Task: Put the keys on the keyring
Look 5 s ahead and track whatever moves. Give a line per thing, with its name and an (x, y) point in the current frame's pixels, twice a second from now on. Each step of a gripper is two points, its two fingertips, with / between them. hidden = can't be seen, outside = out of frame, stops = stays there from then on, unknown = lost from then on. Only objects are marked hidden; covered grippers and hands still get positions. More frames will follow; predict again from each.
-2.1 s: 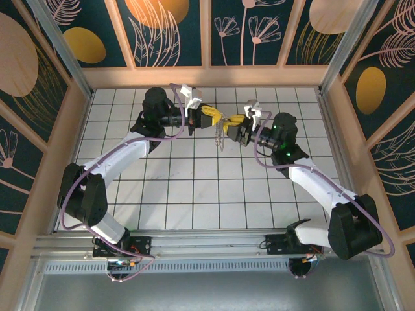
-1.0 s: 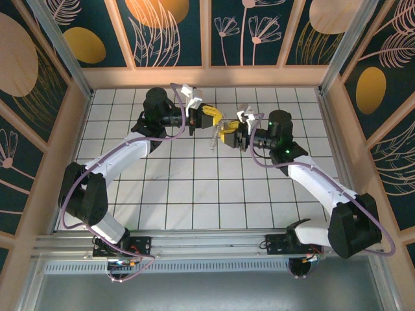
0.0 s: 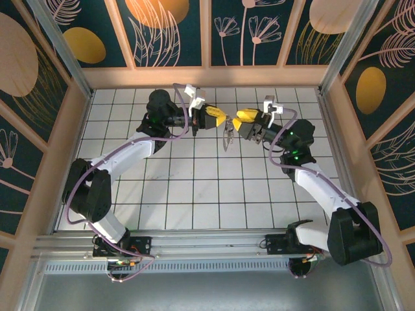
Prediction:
metal keyring with key: (228, 133) (228, 132) (227, 132) (227, 131) (231, 126) (234, 123) (236, 121) (236, 117) (236, 119) (231, 122) (225, 126)
robot's left gripper: (225, 116)/(225, 116) (227, 118)/(227, 118) (227, 117)/(227, 117) (223, 100)/(229, 119) (212, 83)/(227, 97) (217, 76)/(231, 90) (214, 92)/(225, 108) (221, 91)/(227, 110) (223, 94)/(224, 108) (225, 100)/(225, 109) (226, 102)/(225, 108)
robot's right gripper: (234, 119)/(238, 113) (229, 119)/(232, 114) (230, 117)/(230, 117) (234, 115)/(234, 115) (234, 110)/(234, 110) (242, 110)/(242, 110) (244, 103)/(244, 103) (240, 99)/(240, 99) (239, 102)/(239, 102) (234, 106)/(234, 106) (229, 108)/(229, 108)

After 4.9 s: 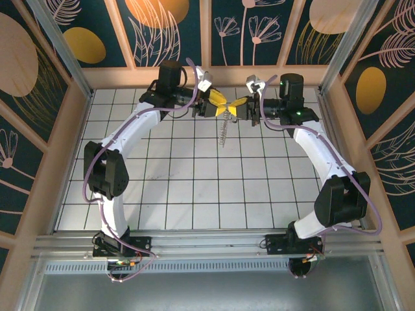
metal keyring with key: (225, 126) (226, 126) (225, 126) (225, 126) (224, 123) (225, 121) (226, 121) (225, 122) (221, 121) (213, 121) (213, 119)
robot's left gripper: (225, 102)/(225, 108) (226, 106)/(225, 110) (225, 109)/(225, 112) (224, 110)/(224, 110) (224, 109)/(224, 109) (224, 106)/(224, 106) stops
robot's right gripper: (229, 108)/(229, 108) (228, 109)/(228, 109) (227, 109)/(227, 109) (226, 108)/(226, 108) (225, 104)/(227, 100) (237, 112)/(242, 106) (231, 116)/(235, 110) (228, 112)/(229, 111) (225, 114)/(225, 114) (221, 115)/(221, 115) (220, 117)/(220, 117)

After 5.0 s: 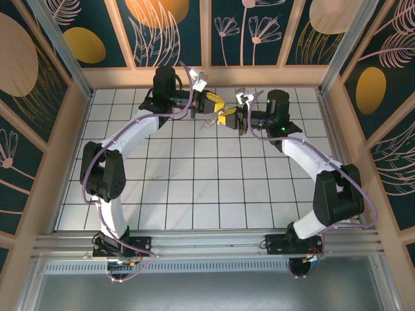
metal keyring with key: (213, 119) (225, 126) (224, 121) (222, 121) (222, 121) (230, 117) (230, 121) (231, 114) (231, 116) (229, 112) (220, 115)
robot's left gripper: (224, 104)/(224, 104) (223, 104)/(223, 104) (223, 104)/(223, 104) (223, 104)/(223, 104) (223, 101)/(223, 103) (217, 82)/(225, 98) (193, 78)/(211, 89) (192, 72)/(211, 83) (207, 79)/(219, 95) (213, 84)/(215, 98) (213, 94)/(213, 103)
robot's right gripper: (220, 117)/(220, 117) (227, 118)/(230, 112) (227, 110)/(230, 104) (226, 108)/(228, 104) (226, 105)/(226, 105) (233, 103)/(233, 103) (235, 107)/(235, 107) (239, 100)/(239, 100) (237, 99)/(237, 99) (235, 99)/(235, 99) (218, 99)/(218, 99)

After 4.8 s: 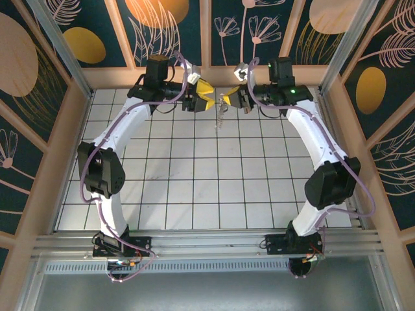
metal keyring with key: (222, 111) (217, 119) (215, 119) (215, 120) (215, 121) (215, 121) (216, 123) (217, 120) (217, 116) (219, 117) (220, 117)
robot's left gripper: (213, 91)/(214, 102) (212, 98)/(212, 106) (212, 101)/(212, 109) (213, 102)/(212, 109) (213, 103)/(213, 108) (215, 105)/(214, 107) (215, 105)/(215, 105) (216, 102)/(216, 102) (215, 97)/(215, 97) (217, 97)/(217, 97) (221, 100)/(221, 100)
robot's right gripper: (225, 98)/(225, 98) (217, 103)/(217, 103) (218, 106)/(218, 106) (218, 108)/(218, 108) (218, 107)/(218, 107) (217, 107)/(217, 107) (216, 107)/(218, 104) (234, 118)/(239, 112) (234, 118)/(239, 111) (231, 114)/(235, 106) (227, 112)/(230, 104)

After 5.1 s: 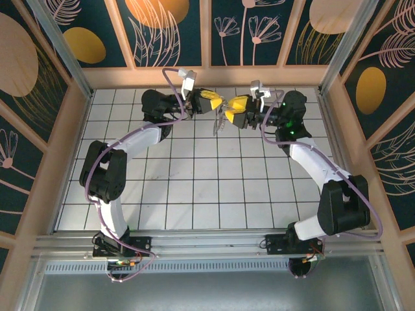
metal keyring with key: (220, 117) (222, 118) (215, 116) (212, 114) (211, 112) (219, 115) (227, 119) (227, 116) (223, 115) stops
robot's right gripper: (226, 113)/(229, 104) (225, 112)/(225, 110) (224, 112)/(224, 112) (219, 112)/(219, 112) (222, 115)/(222, 115) (222, 120)/(222, 116) (236, 115)/(240, 109) (237, 97)/(241, 94) (230, 98)/(233, 94) (227, 100)/(228, 99) (228, 98)/(228, 98)

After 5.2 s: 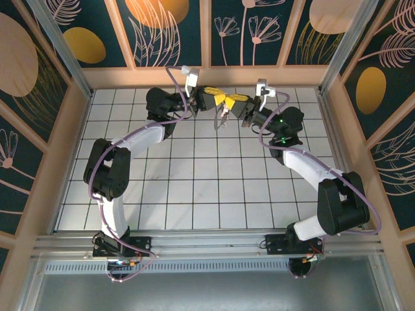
robot's left gripper: (225, 96)/(225, 96) (226, 93)/(226, 98) (222, 88)/(222, 96) (220, 88)/(220, 98) (220, 98)/(219, 107) (220, 100)/(219, 107) (221, 101)/(220, 105) (222, 103)/(222, 104) (223, 103)/(223, 103) stops
robot's right gripper: (227, 98)/(227, 98) (227, 99)/(227, 99) (231, 102)/(231, 102) (229, 102)/(229, 102) (227, 106)/(227, 106) (224, 107)/(224, 107) (224, 107)/(224, 107) (224, 107)/(224, 107) (233, 109)/(235, 104) (231, 114)/(235, 108) (226, 115)/(228, 110)

